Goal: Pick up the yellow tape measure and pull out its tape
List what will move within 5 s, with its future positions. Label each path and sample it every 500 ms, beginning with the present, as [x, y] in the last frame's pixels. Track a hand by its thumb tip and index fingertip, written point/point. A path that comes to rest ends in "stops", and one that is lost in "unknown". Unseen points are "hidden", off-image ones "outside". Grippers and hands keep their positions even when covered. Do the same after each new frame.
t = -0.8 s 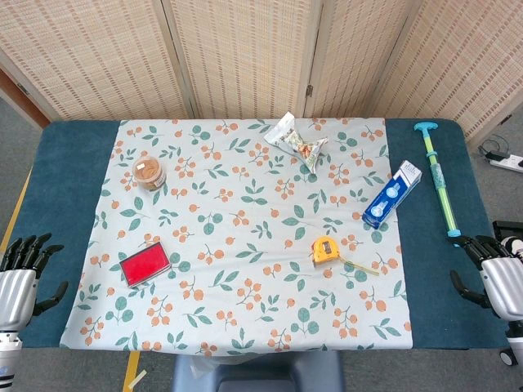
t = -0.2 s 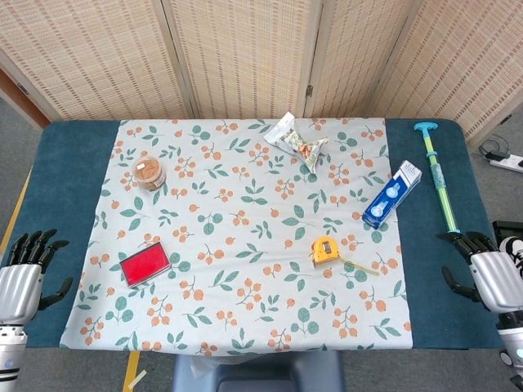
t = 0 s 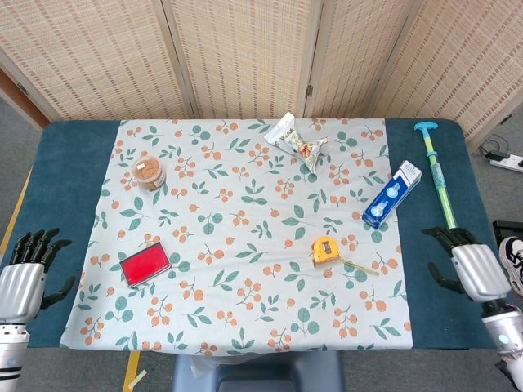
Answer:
yellow tape measure: [325, 250] [325, 250] [325, 250] [325, 250] [324, 246] [309, 238] [273, 232] [248, 230] [236, 229] stops
left robot hand: [74, 277]/[71, 242] [72, 277]/[68, 242] [68, 279]/[64, 244] [63, 282]/[59, 247] [70, 275]/[66, 240] [118, 251]/[117, 215] [177, 237]/[181, 195] [209, 238]/[216, 194] [224, 239]/[233, 195] [225, 239]/[233, 194] [223, 234]/[229, 193]
right robot hand: [430, 263]/[422, 231] [373, 266]/[358, 229] [337, 266]/[316, 227] [332, 263]/[313, 229] [326, 259]/[313, 231] [308, 252]/[300, 224] [272, 246]/[267, 217] [247, 244]/[241, 215] [234, 243]/[229, 213] stops

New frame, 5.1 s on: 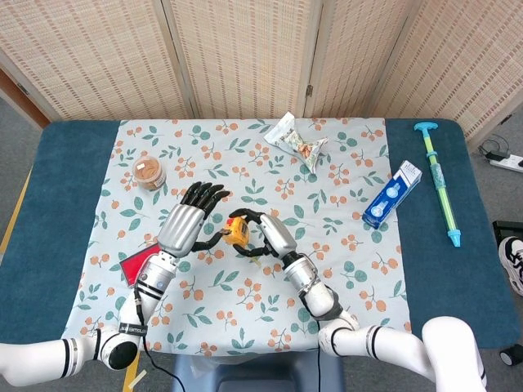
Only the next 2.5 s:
yellow tape measure: [236, 232] [237, 232] [236, 231] [242, 229] [267, 229] [301, 231]
left robot hand: [222, 233]/[229, 193] [221, 229]/[226, 215] [221, 227]/[224, 221] [215, 223]/[217, 218] [191, 208]/[192, 202] [163, 196]/[165, 188]
right robot hand: [234, 245]/[229, 216] [234, 244]/[230, 216] [233, 243]/[229, 215] [240, 242]/[235, 214] [265, 242]/[260, 214] [299, 244]/[294, 216]

